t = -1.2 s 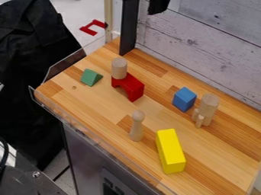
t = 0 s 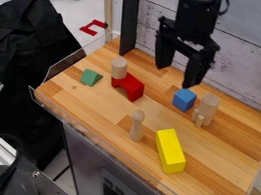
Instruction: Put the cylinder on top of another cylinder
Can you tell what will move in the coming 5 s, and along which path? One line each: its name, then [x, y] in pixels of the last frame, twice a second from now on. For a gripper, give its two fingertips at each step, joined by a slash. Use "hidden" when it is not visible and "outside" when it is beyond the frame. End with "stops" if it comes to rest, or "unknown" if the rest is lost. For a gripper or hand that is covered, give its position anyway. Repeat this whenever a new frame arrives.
wooden cylinder: [209, 105] [209, 105] [209, 105] [209, 105] [209, 105] [209, 105] [209, 106] [187, 84] [150, 45] [120, 16] [121, 26]
black robot gripper: [162, 67]/[187, 87] [183, 77]/[210, 98] [190, 84]/[218, 103] [193, 90]/[221, 109] [192, 96]/[219, 117] [192, 101]/[218, 123] [195, 107]/[215, 121] [174, 87]/[191, 97] [136, 51]/[154, 58] [106, 23]/[125, 28] [108, 32]/[125, 37]

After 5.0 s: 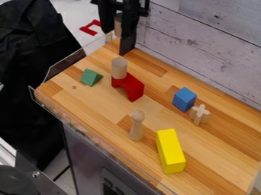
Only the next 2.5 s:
wooden cylinder: [121, 26] [119, 34] [118, 42] [119, 48] [119, 52] [119, 55]
black robot gripper: [108, 32]/[125, 37] [106, 40]/[124, 45] [105, 48]/[123, 54] [106, 54]/[124, 59] [106, 56]/[125, 61] [106, 58]/[126, 63]

